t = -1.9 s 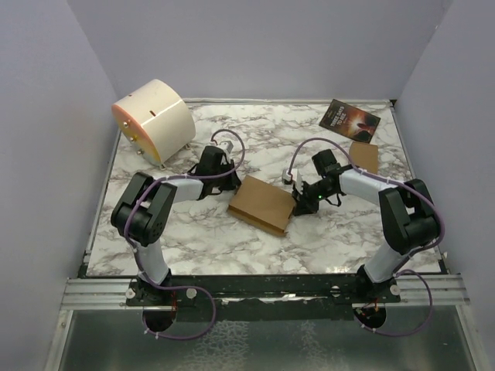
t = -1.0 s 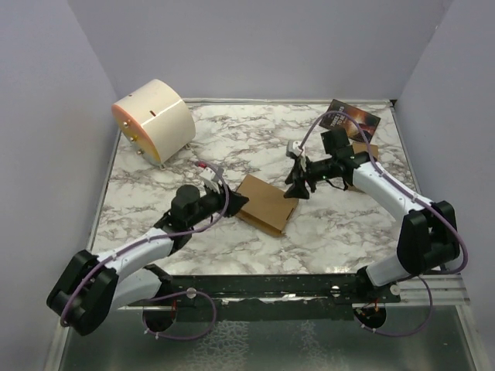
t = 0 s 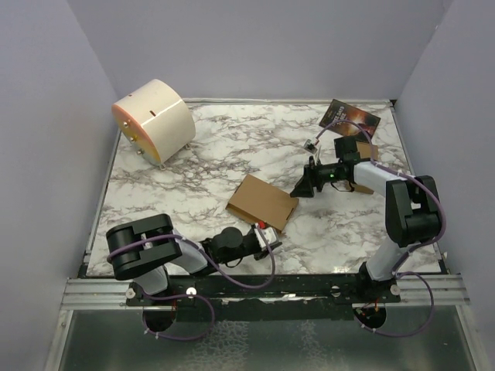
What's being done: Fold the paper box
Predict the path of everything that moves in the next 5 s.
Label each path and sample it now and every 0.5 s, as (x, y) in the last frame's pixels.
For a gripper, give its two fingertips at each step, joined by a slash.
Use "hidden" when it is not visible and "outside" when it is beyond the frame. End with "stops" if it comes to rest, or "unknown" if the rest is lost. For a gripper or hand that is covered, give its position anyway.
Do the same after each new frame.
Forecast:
robot's left gripper: (278, 234)/(282, 243) (258, 210)/(268, 219) (228, 180)/(244, 203) (212, 188)/(232, 193) (228, 194)/(240, 197) (219, 184)/(234, 189) (250, 202)/(251, 228) (252, 208)/(246, 231) (251, 205)/(247, 224) (250, 209)/(247, 222) (250, 209)/(248, 220)
robot's right gripper: (290, 194)/(295, 187) (292, 192)/(296, 183) (298, 197)/(299, 192) (295, 209)/(296, 208) (290, 200)/(291, 198) (290, 209)/(290, 206) (295, 223)/(291, 211) (297, 227)/(291, 215) (297, 230)/(291, 218) (295, 233)/(289, 222) (293, 236)/(286, 227)

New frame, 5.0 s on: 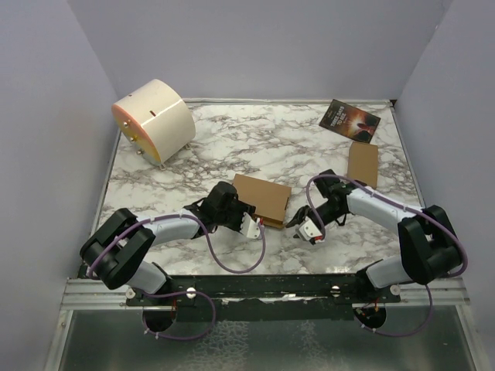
robot's left gripper: (250, 209)/(248, 220) (250, 209)/(248, 220) (251, 209)/(248, 220) (251, 209)/(248, 220) (251, 209)/(248, 220) (251, 209)/(248, 220) (251, 209)/(249, 220) (252, 209)/(250, 220) (256, 204)/(257, 224) (215, 180)/(232, 184) (223, 189)/(239, 189)
robot's right gripper: (293, 236)/(286, 227) (290, 232)/(285, 225) (285, 229)/(282, 225) (285, 228)/(283, 226) (284, 226)/(282, 224) (284, 226)/(282, 224) (284, 226)/(282, 224) (288, 206)/(285, 197) (291, 196)/(295, 188) (299, 189)/(300, 188) (293, 184)/(294, 183)

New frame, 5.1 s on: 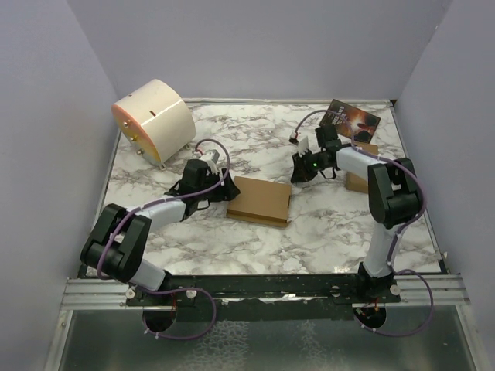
flat brown cardboard box: (260, 201) (265, 201) (272, 200) stops
robot's left gripper: (225, 192)/(239, 191) (234, 207)/(248, 207) (244, 214)/(258, 217) (264, 205)/(273, 229) (266, 209)/(265, 233) (269, 208)/(268, 231) (269, 210)/(269, 227) (269, 209)/(269, 224) stops
robot's right gripper: (291, 181)/(292, 180) (281, 177)/(282, 176) (296, 163)/(298, 161) (304, 193)/(312, 188) (305, 199)/(314, 198) (303, 207)/(312, 206) (302, 209)/(313, 209) (302, 207)/(312, 207) (301, 207)/(311, 208) (300, 208)/(309, 208) (300, 209)/(307, 209)

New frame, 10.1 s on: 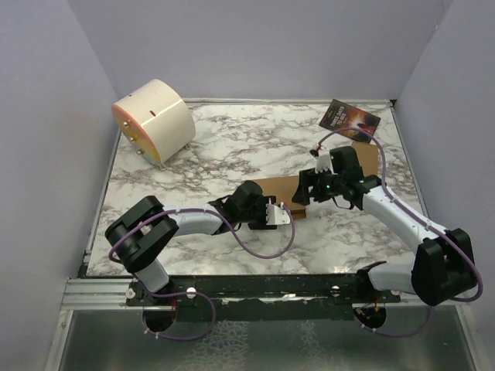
robot's left gripper: (270, 208)/(271, 222) (270, 208)/(271, 223) (273, 196)/(276, 214) (246, 168)/(259, 179) (247, 162)/(260, 170) (255, 168)/(264, 176) (256, 169)/(265, 178) (257, 172)/(266, 181) (257, 174)/(267, 181) stops
robot's right gripper: (293, 200)/(309, 195) (294, 211)/(297, 185) (303, 225)/(297, 196) (303, 232)/(295, 204) (298, 221)/(292, 195) (295, 219)/(291, 199) (294, 213)/(292, 205) (293, 218)/(288, 196) (272, 241)/(260, 217) (260, 233)/(254, 213) (256, 225)/(255, 220)

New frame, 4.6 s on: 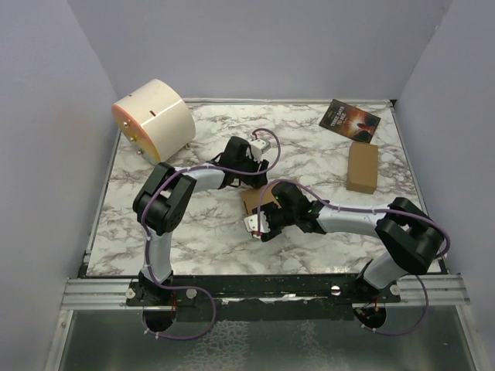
robot's left gripper: (257, 176)/(267, 182) (258, 178)/(267, 184) (252, 174)/(265, 181) (247, 180)/(256, 198) (253, 228)/(255, 249) (253, 223)/(255, 240) (258, 224)/(259, 237) (257, 228)/(257, 234) (257, 229)/(257, 233) (257, 229)/(257, 233) (258, 216)/(262, 232)
robot's right gripper: (258, 230)/(254, 216) (256, 224)/(255, 221) (269, 232)/(262, 212) (303, 219)/(299, 199) (308, 230)/(303, 211) (307, 224)/(304, 208) (306, 222)/(304, 209) (306, 218)/(304, 212) (305, 215)/(304, 214) (304, 215)/(304, 214) (301, 212)/(300, 198)

